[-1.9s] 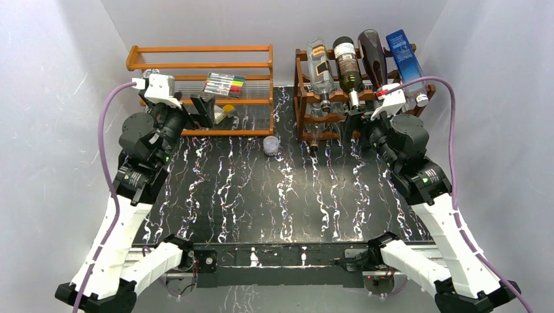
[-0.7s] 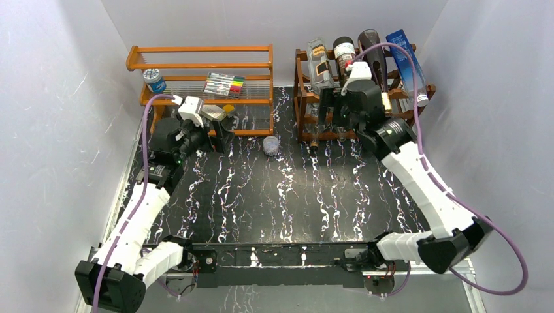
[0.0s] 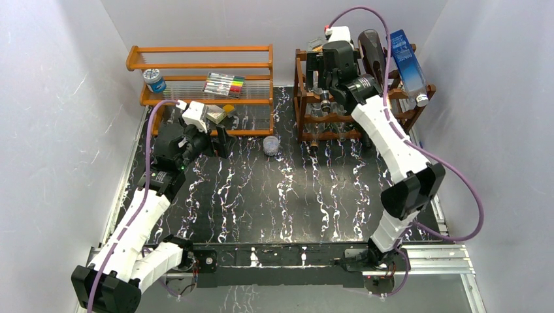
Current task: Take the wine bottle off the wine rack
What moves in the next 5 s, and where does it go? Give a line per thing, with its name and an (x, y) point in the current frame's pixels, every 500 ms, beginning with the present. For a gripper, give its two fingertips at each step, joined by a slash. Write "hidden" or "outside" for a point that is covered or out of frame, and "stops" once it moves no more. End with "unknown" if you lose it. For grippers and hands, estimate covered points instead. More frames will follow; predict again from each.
clear square glass bottle: (320, 71) (320, 71) (320, 71) (320, 71) (320, 71) (320, 71) (322, 72) (325, 74) (326, 75) (316, 99) (308, 151)
robot's left gripper: (214, 130)/(237, 138) (213, 129)/(236, 138) (214, 130)/(237, 138) (215, 130)/(238, 139) (215, 130)/(238, 139) (216, 130)/(239, 139) (216, 131)/(239, 139) (217, 131)/(240, 140) (220, 132)/(242, 141) (225, 136)/(246, 144) (241, 145)/(258, 157)
robot's right gripper: (312, 77)/(340, 76) (309, 74)/(335, 71) (313, 79)/(337, 72) (315, 79)/(336, 70) (314, 78)/(337, 71) (312, 77)/(332, 72) (315, 73)/(335, 76) (320, 72)/(336, 81) (327, 65)/(340, 74) (308, 124)/(321, 127) (304, 175)/(318, 177)

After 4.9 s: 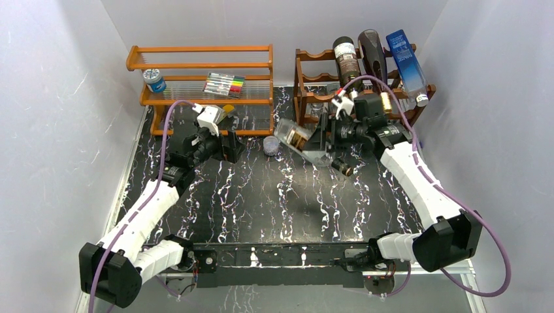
clear square glass bottle: (308, 145) (305, 177) (301, 187) (302, 189) (302, 191) (293, 194) (278, 187) (272, 185) (272, 185) (274, 187) (278, 191)
robot's left gripper: (227, 138)/(247, 147) (262, 160)/(275, 180) (295, 174)/(295, 202) (303, 173)/(301, 200) (299, 180)/(299, 201) (292, 183)/(294, 201) (275, 181)/(283, 197) (271, 176)/(283, 190) (271, 179)/(282, 192) (271, 179)/(283, 193) (278, 165)/(298, 183)
robot's right gripper: (304, 147)/(317, 149) (302, 180)/(315, 182) (295, 188)/(307, 188) (295, 191)/(307, 190) (296, 193)/(307, 191) (294, 189)/(309, 187) (304, 163)/(322, 161) (304, 154)/(319, 152) (299, 151)/(307, 150) (300, 154)/(305, 153) (297, 158)/(303, 156)

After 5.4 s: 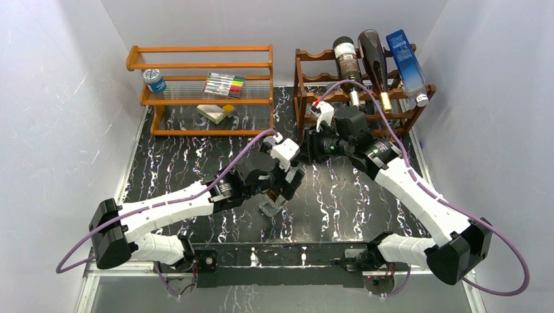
clear square glass bottle: (280, 190) (280, 190) (267, 186) (237, 172) (192, 147) (176, 137) (175, 133) stops
robot's left gripper: (282, 164)/(301, 183) (284, 169)/(299, 183) (274, 169)/(287, 181) (226, 147)/(243, 152) (170, 132)/(187, 129) (163, 123)/(180, 121) (159, 120)/(184, 117) (148, 106)/(178, 101) (213, 109)/(239, 120) (228, 116)/(252, 129) (229, 116)/(253, 130)
robot's right gripper: (293, 157)/(299, 154) (291, 157)/(298, 154) (287, 152)/(307, 144) (310, 134)/(335, 128) (311, 138)/(335, 132) (313, 139)/(338, 133) (309, 139)/(334, 133) (313, 134)/(339, 128) (319, 123)/(349, 118) (340, 94)/(369, 95) (337, 79)/(363, 80)

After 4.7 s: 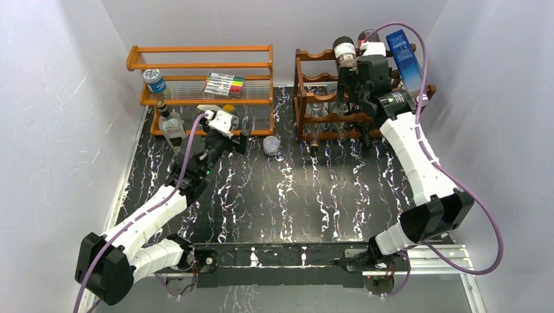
green labelled wine bottle: (348, 69) (348, 69) (348, 69) (348, 69) (348, 69) (349, 67) (352, 61) (327, 106) (298, 159) (288, 179) (287, 181)
robot's left gripper: (228, 115)/(252, 129) (229, 116)/(253, 130) (230, 117)/(254, 131) (231, 117)/(254, 132) (233, 118)/(256, 133) (234, 120)/(257, 134) (235, 121)/(258, 136) (242, 120)/(263, 137) (268, 140)/(279, 168) (285, 168)/(285, 196) (288, 168)/(289, 196)
robot's right gripper: (342, 93)/(371, 94) (336, 78)/(363, 79) (337, 72)/(363, 70) (337, 78)/(362, 76) (337, 77)/(360, 74) (337, 77)/(361, 78) (338, 70)/(363, 72) (315, 98)/(334, 98) (290, 160)/(307, 156) (287, 185)/(303, 182) (280, 191)/(295, 187)

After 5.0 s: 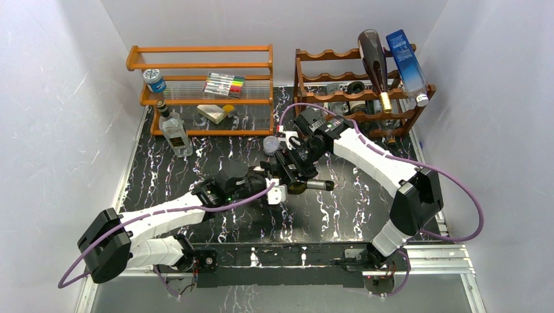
green labelled wine bottle: (287, 182) (281, 179) (275, 172) (274, 171) (276, 174) (277, 180) (276, 179) (273, 179) (269, 180) (251, 167) (210, 133)
robot's left gripper: (288, 170)/(289, 192) (284, 169)/(287, 190) (276, 161)/(285, 180) (276, 160)/(286, 178) (276, 158)/(288, 180) (288, 152)/(300, 176) (298, 152)/(305, 163) (298, 155)/(301, 160) (289, 155)/(293, 161) (237, 129)/(243, 131) (196, 104)/(203, 103)
robot's right gripper: (280, 192)/(295, 187) (297, 167)/(315, 165) (306, 148)/(323, 146) (302, 150)/(312, 150) (303, 148)/(308, 148) (295, 153)/(302, 152) (292, 153)/(299, 151) (291, 153)/(298, 151) (289, 138)/(311, 132) (321, 116)/(349, 111) (319, 120)/(347, 116)

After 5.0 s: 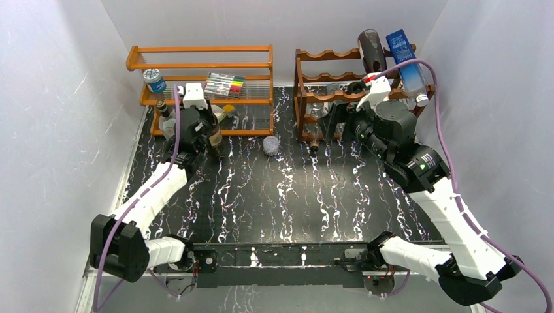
green labelled wine bottle: (209, 132) (196, 129) stops
robot's left gripper: (201, 106)/(208, 106) (186, 101)/(193, 100) (188, 108)/(194, 107) (174, 105)/(201, 103) (193, 91)/(222, 96) (232, 104)/(258, 116) (234, 107)/(259, 120) (239, 109)/(264, 123) (239, 109)/(264, 123) (241, 110)/(266, 125) (243, 112)/(267, 127)
robot's right gripper: (319, 120)/(346, 115) (322, 120)/(350, 115) (318, 121)/(346, 116) (315, 118)/(343, 114) (311, 127)/(338, 123) (312, 103)/(340, 100) (365, 77)/(395, 81) (378, 65)/(407, 69) (365, 74)/(390, 77) stops

